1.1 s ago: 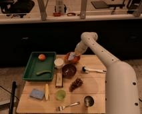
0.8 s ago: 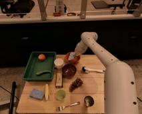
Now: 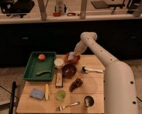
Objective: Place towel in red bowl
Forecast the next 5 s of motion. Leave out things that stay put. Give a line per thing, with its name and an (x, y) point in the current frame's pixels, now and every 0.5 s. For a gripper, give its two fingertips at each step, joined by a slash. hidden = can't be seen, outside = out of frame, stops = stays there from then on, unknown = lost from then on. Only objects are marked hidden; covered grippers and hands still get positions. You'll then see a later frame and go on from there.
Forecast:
small light blue towel: (71, 56) (71, 56) (73, 59) stops
robot gripper: (73, 54)/(75, 55) (73, 54)/(74, 55) (70, 48)/(80, 57) (70, 47)/(81, 56) (70, 47)/(81, 57) stops

